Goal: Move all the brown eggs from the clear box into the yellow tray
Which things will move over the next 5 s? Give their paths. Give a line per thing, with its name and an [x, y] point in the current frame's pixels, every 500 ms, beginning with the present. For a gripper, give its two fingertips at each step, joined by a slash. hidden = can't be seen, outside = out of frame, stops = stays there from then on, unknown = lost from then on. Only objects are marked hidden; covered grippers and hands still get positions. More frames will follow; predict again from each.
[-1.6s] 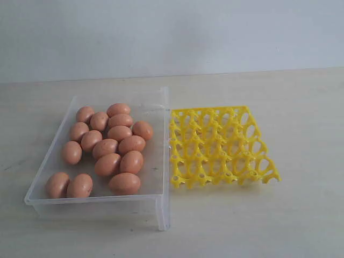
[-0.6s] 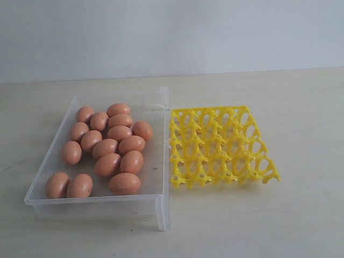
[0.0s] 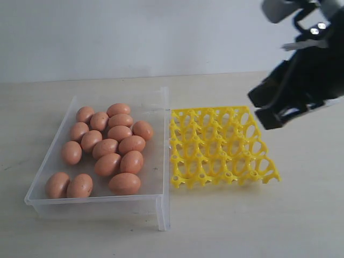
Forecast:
brown egg: [132, 162] [132, 162] [132, 162] [132, 162] [131, 163] [127, 162] [130, 151] [133, 109] [165, 97] [183, 96] [181, 109]
brown egg: [125, 184] [125, 184] [125, 184] [125, 184] [125, 184] [124, 186] [125, 184] [125, 182] [126, 176] [126, 171] [125, 169]
robot's right gripper: [248, 100]/[262, 87] [154, 99]/[162, 93] [124, 154]/[124, 153] [122, 150]/[148, 150] [118, 157]/[142, 158] [116, 162]/[140, 162] [120, 170]/[146, 167] [116, 115]/[140, 109] [176, 91]/[197, 85] [173, 103]/[192, 96] [170, 109]/[188, 102]

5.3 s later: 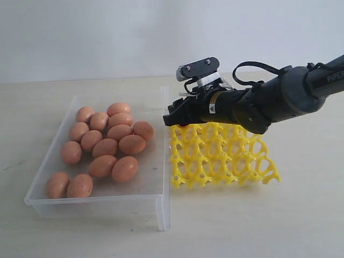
brown egg: [125, 169] [125, 169] [125, 169] [126, 168] hidden hidden [197, 82] [199, 102] [202, 102] [203, 114] [203, 116]
brown egg: [143, 131] [143, 131] hidden hidden hidden [145, 121] [141, 120] stops
robot's right gripper: [169, 110]/[189, 102] [177, 76]/[188, 71] [111, 145]/[144, 145] [115, 163]/[145, 167] [119, 159]/[143, 161] [145, 86]/[169, 80] [191, 94]/[210, 87] [190, 113]/[207, 104] [194, 112]/[211, 103] [202, 120]/[222, 109] [144, 95]/[173, 90]

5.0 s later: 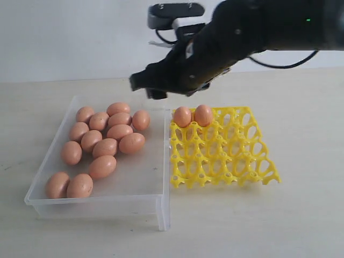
brown egg: [103, 167] [103, 167] [103, 167] [113, 137] [204, 85] [215, 99] [221, 107] [223, 113] [224, 116] stops
brown egg: [132, 143] [132, 143] [132, 143] [136, 144] [131, 149] [126, 152] [123, 153] stops
robot's right gripper: [144, 95]/[173, 90] [96, 157]/[128, 160] [89, 158]/[117, 167] [100, 135]/[125, 136] [191, 77]/[213, 70] [209, 96]/[228, 91] [210, 102]/[230, 96] [219, 87]/[244, 81] [117, 111]/[146, 119] [118, 136]/[146, 146] [114, 145]/[141, 154]

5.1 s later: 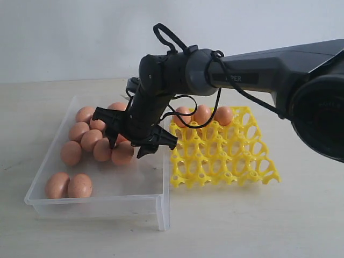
brown egg: [123, 153] [164, 130] [212, 103] [244, 98] [240, 112] [242, 114] [242, 114] [242, 114] hidden hidden hidden
brown egg: [80, 187] [79, 187] [78, 186] [78, 186] [78, 186] [78, 186] [78, 186] [78, 186] [79, 185] [90, 175] [131, 138]
robot's right gripper: [113, 146]/[139, 156] [110, 143]/[131, 149] [187, 68]/[209, 66] [235, 90]/[254, 88] [231, 105]/[249, 103] [233, 95]/[260, 91] [145, 115]/[174, 108] [70, 164]/[103, 156] [65, 186]/[96, 175] [70, 190]/[94, 179] [81, 134]/[103, 122]

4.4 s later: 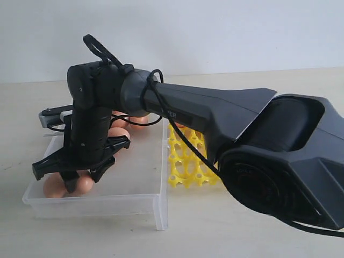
brown egg: [82, 183] [123, 145] [164, 108] [181, 114] [182, 121] [184, 131] stops
brown egg: [55, 186] [56, 186] [56, 185] [56, 185] [56, 185] [56, 185] [56, 185] [58, 184] [63, 181] [71, 168] [148, 99]
robot's right gripper: [69, 189]/[94, 179] [79, 157]/[101, 144] [154, 97]/[174, 87] [174, 122]/[192, 113] [173, 121]/[194, 111] [59, 164]/[93, 158] [36, 178]/[70, 174] [47, 184]/[79, 178] [46, 181]/[77, 174] [53, 178]/[78, 169] [127, 98]/[150, 90]

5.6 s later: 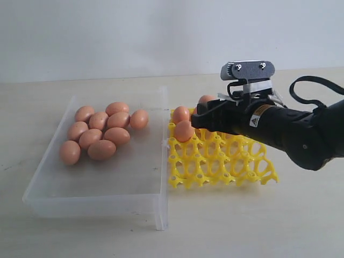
brown egg: [207, 105] [201, 114] [203, 125] [205, 131] stops
brown egg: [102, 150] [102, 150] [102, 150] [102, 150] [102, 150] [102, 150] hidden hidden [215, 95] [221, 112] [226, 130]
robot's right gripper: [198, 108]/[219, 105] [191, 115]/[211, 115] [188, 118]/[210, 117] [129, 96]/[158, 94] [100, 171]/[104, 142] [92, 166]/[95, 137] [98, 161]/[100, 139] [120, 96]/[138, 80] [205, 98]/[225, 94] [211, 112]/[231, 109] [208, 110]/[233, 106]

